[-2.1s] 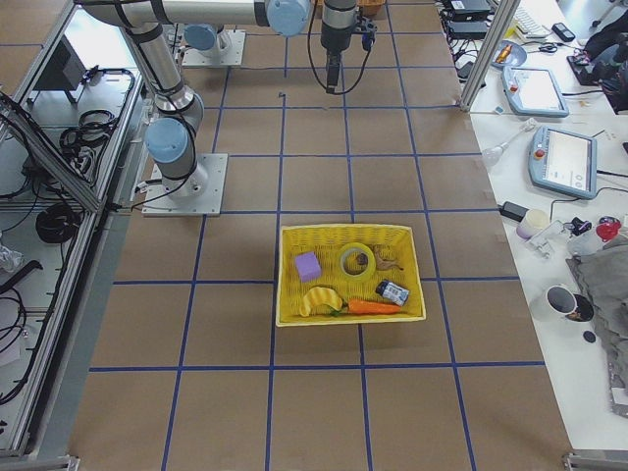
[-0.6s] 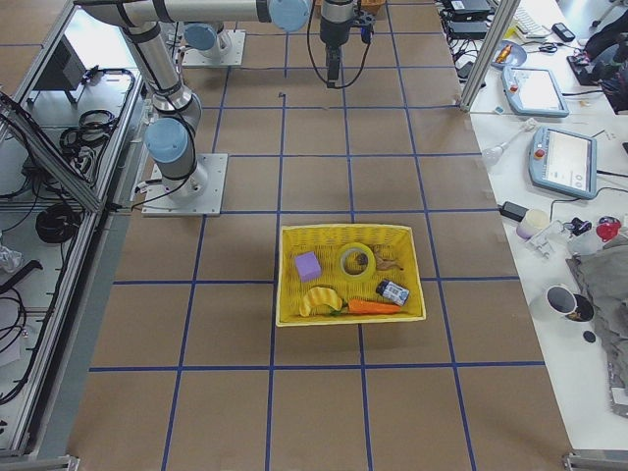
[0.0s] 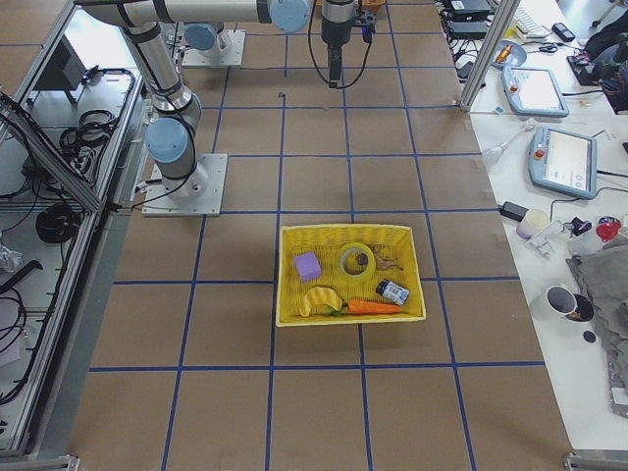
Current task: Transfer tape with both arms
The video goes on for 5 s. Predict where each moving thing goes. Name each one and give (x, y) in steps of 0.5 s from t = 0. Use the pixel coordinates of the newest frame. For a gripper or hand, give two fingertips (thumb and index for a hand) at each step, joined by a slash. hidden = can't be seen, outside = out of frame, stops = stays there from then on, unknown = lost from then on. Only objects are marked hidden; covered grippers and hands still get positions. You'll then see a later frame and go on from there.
yellow tape roll: (357, 262) (357, 262) (357, 262) (357, 262) (357, 262) (357, 262) (361, 262) (365, 262) (369, 262) (365, 212) (360, 155)
human hand: outside outside outside (99, 254)/(98, 262) (73, 226)/(70, 232) (47, 198)/(42, 203) (59, 211)/(53, 217) (73, 227)/(66, 233) (87, 243)/(80, 250) (87, 291)/(80, 299) (85, 343)/(78, 353)
robot's right gripper: (332, 67)/(333, 87) (334, 69)/(335, 89) (335, 71)/(336, 90) (362, 106)/(357, 128) (378, 182)/(372, 207) (376, 224)/(367, 250) (373, 234)/(364, 259) (372, 241)/(365, 262) (371, 247)/(369, 253) (369, 209)/(367, 215) (376, 135)/(373, 139)

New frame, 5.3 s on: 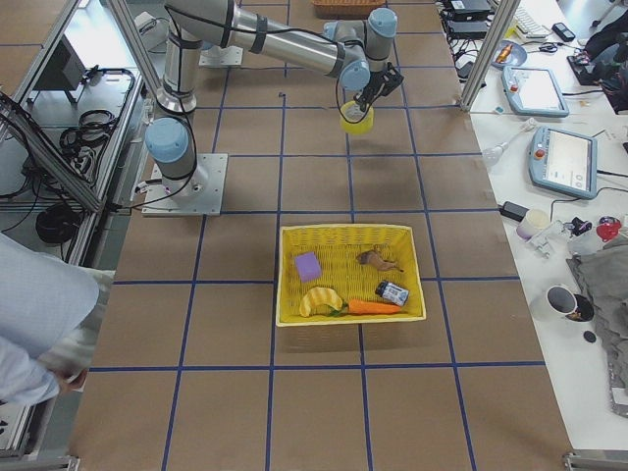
yellow tape roll: (356, 118) (342, 108) (329, 105) (322, 104) (322, 104) (322, 104) (322, 104) (322, 104) (322, 104) hidden hidden
robot's left gripper: outside outside outside outside outside outside (334, 24)/(335, 37) (326, 63)/(325, 78) (324, 82)/(324, 94) (324, 91)/(324, 95) (342, 57)/(341, 60)
robot's right gripper: (367, 108)/(364, 112) (345, 92)/(342, 95) (332, 92)/(329, 95) (339, 84)/(329, 92) (364, 76)/(353, 93) (356, 85)/(353, 104) (340, 81)/(338, 101) (338, 73)/(336, 94) stops

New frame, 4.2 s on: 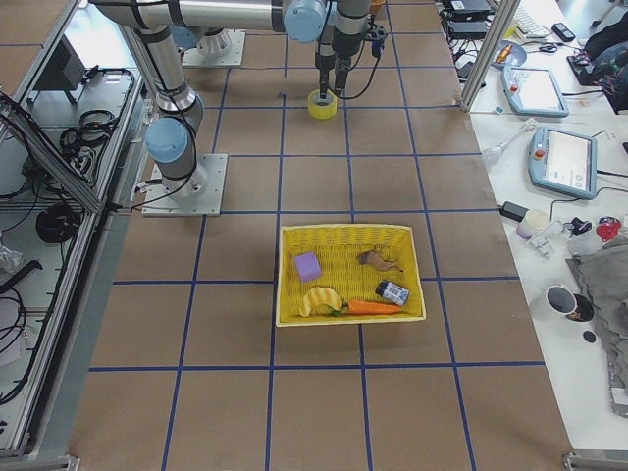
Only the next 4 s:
robot's left gripper: (323, 87)/(323, 98) (330, 83)/(330, 87) (347, 33)/(347, 36) outside outside outside outside outside outside

